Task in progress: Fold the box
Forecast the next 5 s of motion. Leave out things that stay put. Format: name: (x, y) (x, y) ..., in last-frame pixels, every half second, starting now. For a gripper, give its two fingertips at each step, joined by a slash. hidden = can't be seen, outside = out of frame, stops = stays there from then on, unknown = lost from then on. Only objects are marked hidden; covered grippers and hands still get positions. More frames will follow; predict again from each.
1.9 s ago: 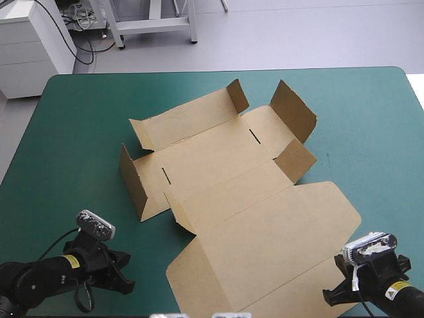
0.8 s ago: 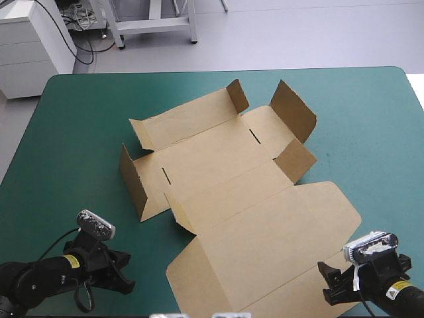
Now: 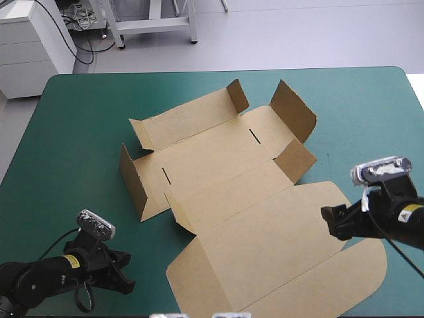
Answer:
brown cardboard box: (247, 205) (247, 205) (247, 205) (247, 205) (246, 204) (243, 201) (240, 197) (236, 196) (232, 203) (227, 208) (223, 211)
left gripper: (130, 255)/(127, 260) (130, 255)/(127, 260) (130, 255)/(127, 260) (130, 255)/(127, 259) (130, 251)/(128, 256) (129, 239)/(127, 244) (128, 227)/(126, 232) (128, 217)/(126, 223) (130, 217)/(129, 223) stops
right gripper: (322, 210)/(354, 205) (309, 168)/(321, 151) (298, 153)/(306, 132) (291, 153)/(296, 131) (281, 157)/(288, 138) (276, 152)/(282, 138) (272, 147)/(275, 138) (263, 143)/(266, 139) (241, 147)/(242, 142) (226, 150)/(226, 145) (220, 154)/(221, 142)

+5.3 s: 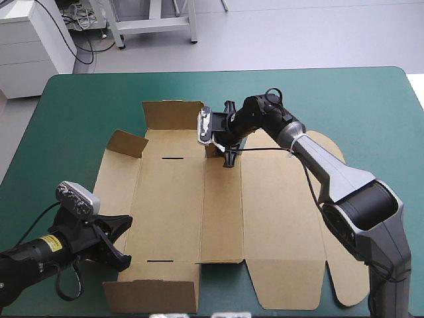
left gripper: (132, 217)/(131, 223) (131, 215)/(130, 221) (129, 212)/(127, 218) (126, 201)/(124, 208) (133, 180)/(134, 186) (106, 153)/(106, 161) (34, 142)/(31, 159) (33, 155)/(10, 178) (63, 182)/(35, 206) (94, 199)/(69, 218) (119, 210)/(90, 220)
right gripper: (219, 155)/(221, 134) (221, 128)/(230, 111) (264, 115)/(278, 99) (310, 131)/(328, 118) (350, 191)/(372, 179) (364, 222)/(387, 211) (364, 222)/(387, 212) (362, 222)/(385, 212) (360, 224)/(382, 213) (357, 226)/(379, 215) (356, 227)/(378, 216)

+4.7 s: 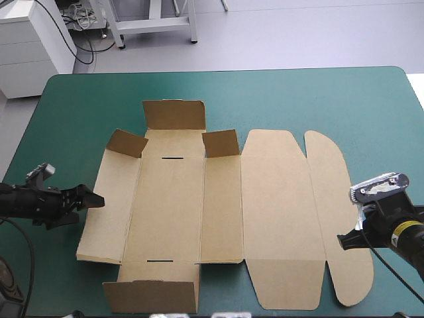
brown cardboard box: (223, 211) (223, 211) (223, 211) (225, 211) (228, 208) (229, 203) (227, 194) (236, 191) (238, 188) (246, 198) (245, 212)
left gripper: (104, 202)/(79, 218) (128, 214)/(96, 222) (134, 218)/(102, 226) (126, 228)/(119, 231) (127, 223)/(122, 226) (126, 213)/(122, 216) (127, 184)/(123, 185) (148, 142)/(145, 139) (172, 120)/(170, 116) (204, 117)/(203, 113) (207, 137)/(207, 132)
right gripper: (356, 227)/(378, 216) (356, 227)/(378, 216) (356, 227)/(378, 216) (356, 227)/(378, 216) (356, 227)/(378, 216) (356, 226)/(378, 215) (356, 224)/(379, 212) (357, 222)/(379, 211) (361, 215)/(384, 205) (361, 200)/(384, 194) (360, 198)/(384, 192)

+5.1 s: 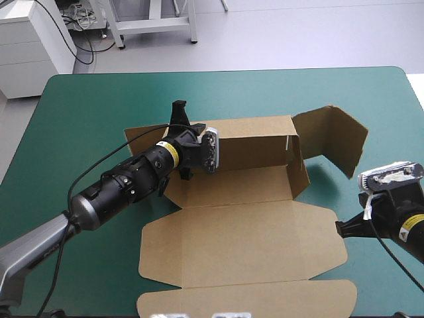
brown cardboard box: (245, 214) (238, 219) (234, 223) (234, 223) (234, 223) (234, 223) (234, 223) (234, 223) (230, 224) (229, 225) (226, 227)
left gripper: (207, 140)/(207, 136) (203, 151)/(203, 147) (201, 158)/(201, 153) stops
right gripper: (360, 197)/(384, 192) (358, 197)/(383, 192) (355, 183)/(375, 179) (351, 148)/(356, 147) (327, 108)/(329, 104) (313, 102)/(315, 97) (307, 117)/(308, 113) (303, 132)/(304, 128) (306, 154)/(308, 150) (298, 179)/(300, 174) (288, 191)/(289, 186)

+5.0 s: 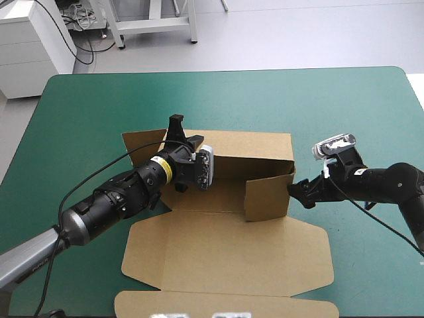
brown cardboard box: (226, 227) (227, 227) (227, 227) (224, 226) (228, 224) (244, 218) (254, 211) (252, 206) (250, 206) stops
left gripper: (201, 158)/(201, 153) (201, 158)/(201, 153) (201, 158)/(201, 153) (199, 157)/(200, 152) (206, 160)/(207, 150) (228, 170)/(232, 144) (238, 175)/(241, 149) (219, 157)/(218, 148) (184, 139)/(182, 135) (142, 146)/(141, 146) (101, 153)/(100, 158)
right gripper: (288, 191)/(289, 186) (278, 193)/(279, 188) (272, 189)/(272, 185) (272, 180)/(277, 175) (277, 170)/(284, 165) (287, 159)/(294, 156) (293, 147)/(300, 145) (291, 139)/(298, 137) stops

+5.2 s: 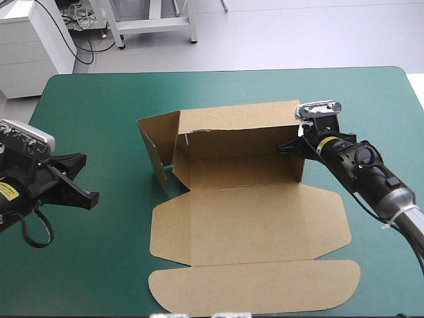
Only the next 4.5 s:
brown cardboard box: (246, 208) (246, 221) (249, 217) (248, 215) (244, 218) (243, 218) stops
left gripper: (85, 156)/(84, 162) (79, 140)/(78, 147) (79, 142)/(78, 149) (81, 150)/(80, 157) (83, 157)/(82, 163) (84, 161)/(83, 168) stops
right gripper: (290, 141)/(297, 139) (291, 150)/(298, 148) (283, 144)/(290, 142) (278, 142)/(286, 139) (276, 145)/(287, 141) (283, 138)/(290, 136) (271, 159)/(277, 156) (278, 162)/(284, 158) (277, 162)/(284, 158) (272, 141)/(278, 139)

